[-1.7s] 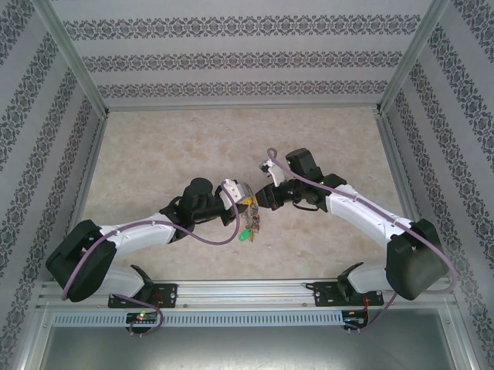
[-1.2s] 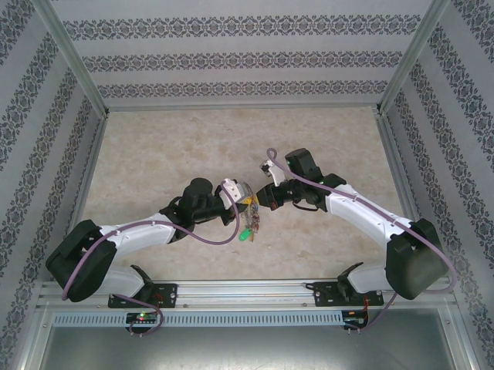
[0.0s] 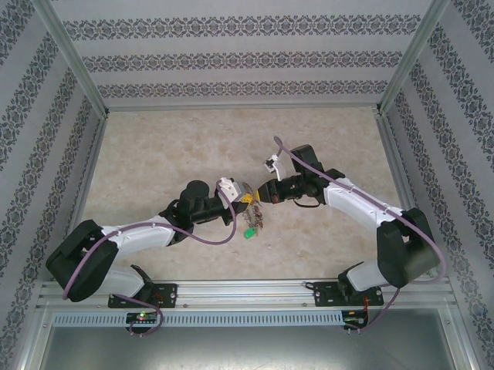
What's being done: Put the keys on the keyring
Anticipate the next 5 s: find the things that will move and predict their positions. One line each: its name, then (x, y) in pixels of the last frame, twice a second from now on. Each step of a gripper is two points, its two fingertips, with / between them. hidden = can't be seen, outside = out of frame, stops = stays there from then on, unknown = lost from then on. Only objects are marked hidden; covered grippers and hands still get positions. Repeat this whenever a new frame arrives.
large metal keyring disc with keys: (246, 206) (247, 206) (250, 207) (255, 216) (258, 223) (259, 221) (259, 221) (259, 222) (259, 223) (261, 215) (256, 177)
key with blue tag: (257, 203) (259, 202) (260, 205) (272, 219) (284, 230) (285, 229) (285, 229) (284, 230) (284, 233) (285, 230) (270, 210)
robot's left gripper: (252, 198)/(252, 198) (252, 199)/(252, 199) (253, 200)/(253, 200) (276, 216)/(276, 216) (274, 223)/(274, 232) (236, 202)/(248, 209) (227, 223)/(240, 218) (232, 228)/(245, 222) (240, 226)/(250, 220) (248, 216)/(248, 216) (239, 172)/(239, 172)
robot's right gripper: (256, 196)/(256, 196) (255, 192)/(255, 192) (264, 192)/(265, 192) (304, 189)/(312, 191) (304, 195)/(312, 199) (282, 206)/(290, 209) (272, 205)/(279, 207) (272, 210)/(279, 211) (273, 216)/(277, 217) (278, 212)/(283, 214) (298, 174)/(307, 174)

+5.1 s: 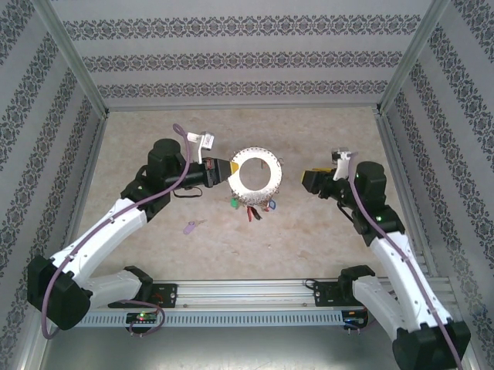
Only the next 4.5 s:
large metal keyring disc with keys: (255, 175) (254, 176) (255, 161) stops
key with blue tag: (271, 205) (262, 205) (259, 192) (261, 194) (261, 195) (260, 196) (260, 196) (260, 196) (260, 195) (258, 190)
robot's left gripper: (237, 167)/(237, 167) (237, 165)/(237, 165) (236, 153)/(236, 153) stops
robot's right gripper: (302, 172)/(312, 171) (286, 191)/(290, 186) (276, 197)/(279, 191) (272, 198)/(275, 193) (267, 197)/(270, 191) (265, 192)/(268, 186) (266, 190)/(269, 183) (267, 188)/(271, 182) (268, 186)/(272, 180) (268, 182)/(271, 178)

